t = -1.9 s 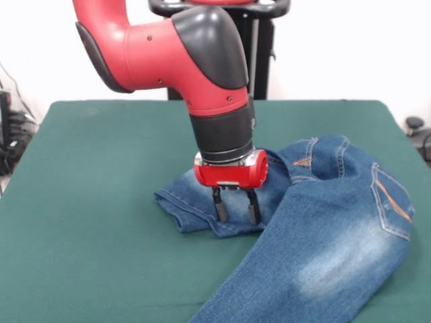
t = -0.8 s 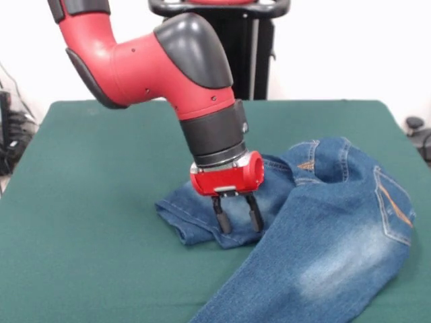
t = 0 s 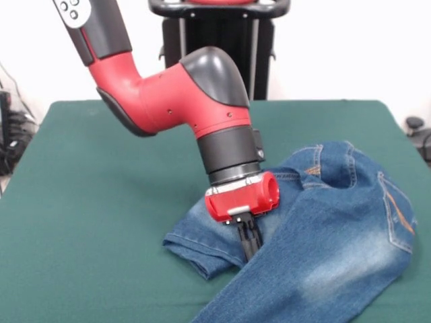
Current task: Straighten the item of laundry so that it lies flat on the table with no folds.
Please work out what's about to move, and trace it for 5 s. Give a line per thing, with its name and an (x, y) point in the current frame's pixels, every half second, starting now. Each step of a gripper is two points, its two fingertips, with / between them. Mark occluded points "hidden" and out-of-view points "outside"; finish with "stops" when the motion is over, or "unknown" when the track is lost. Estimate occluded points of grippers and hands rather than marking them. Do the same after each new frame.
gripper: (258, 260)/(258, 260) (258, 261)/(258, 261) (294, 255)/(267, 259) (315, 221)/(284, 223) (323, 157)/(288, 161) (308, 158)/(273, 159) (266, 161)/(234, 161) (225, 180)/(197, 178) (217, 217)/(191, 213) (221, 251)/(197, 246) (218, 250)/(193, 245)

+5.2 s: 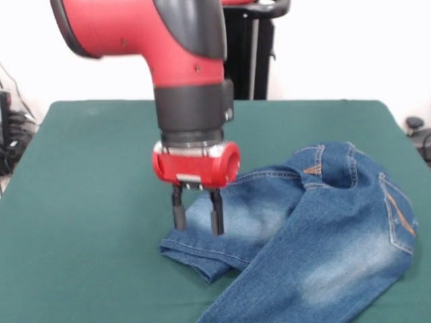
gripper: (212, 234)/(185, 229) (181, 196)/(152, 192) (145, 191)/(119, 186) (144, 182)/(121, 177) (163, 180)/(140, 176) (179, 192)/(155, 189) (195, 213)/(172, 210) (211, 229)/(190, 226) stops

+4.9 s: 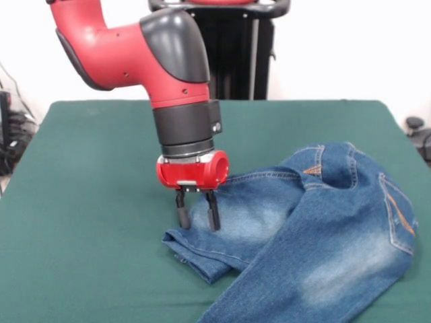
gripper: (211, 228)/(190, 226) (225, 222)/(202, 221) (236, 201)/(212, 201) (228, 197)/(203, 196) (223, 198)/(199, 197) (211, 201)/(188, 199) (213, 204)/(192, 203) (222, 218)/(201, 216) (216, 220)/(201, 219) (208, 222)/(208, 222) (211, 216)/(211, 216)

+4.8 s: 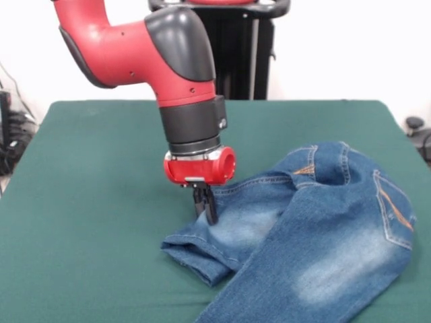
blue jeans: (310, 237) (313, 236) (315, 233) (315, 230) (306, 225) (245, 195) (182, 173) (170, 170) (173, 200) (180, 215) (181, 217)
gripper: (208, 221)/(208, 221) (219, 205)/(219, 205) (253, 173)/(253, 173) (250, 163)/(250, 163) (225, 157)/(225, 157) (153, 112)/(153, 112) (85, 47)/(85, 47) (79, 45)/(79, 45) (81, 46)/(76, 46) (84, 49)/(63, 47) (86, 51)/(65, 50)

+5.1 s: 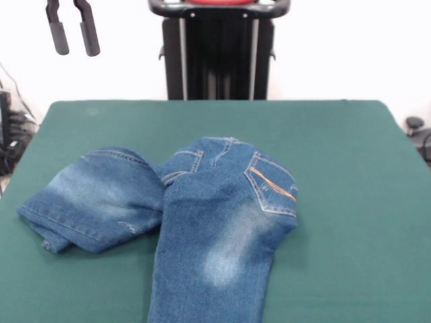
gripper: (86, 52)/(65, 51) (99, 65)/(78, 64) (105, 80)/(87, 78) (107, 102)/(89, 100) (127, 129)/(108, 127) (151, 144)/(132, 143) (160, 148)/(141, 147) (162, 150)/(144, 149) (158, 151)/(140, 150) (146, 146)/(129, 146) (129, 146)/(111, 146)

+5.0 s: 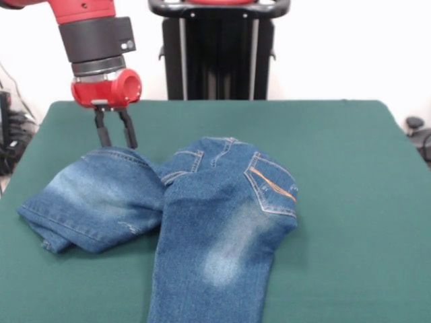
blue jeans: (181, 217) (181, 218) (181, 220) (181, 223) (179, 224) (155, 220) (105, 209) (93, 203) (94, 204) (94, 182) (98, 155)
gripper: (129, 146)/(111, 146) (115, 156)/(97, 155) (128, 187)/(109, 186) (132, 222)/(113, 223) (131, 224)/(111, 225) (83, 193)/(58, 194) (13, 124)/outside outside (4, 111)/outside (19, 51)/outside outside

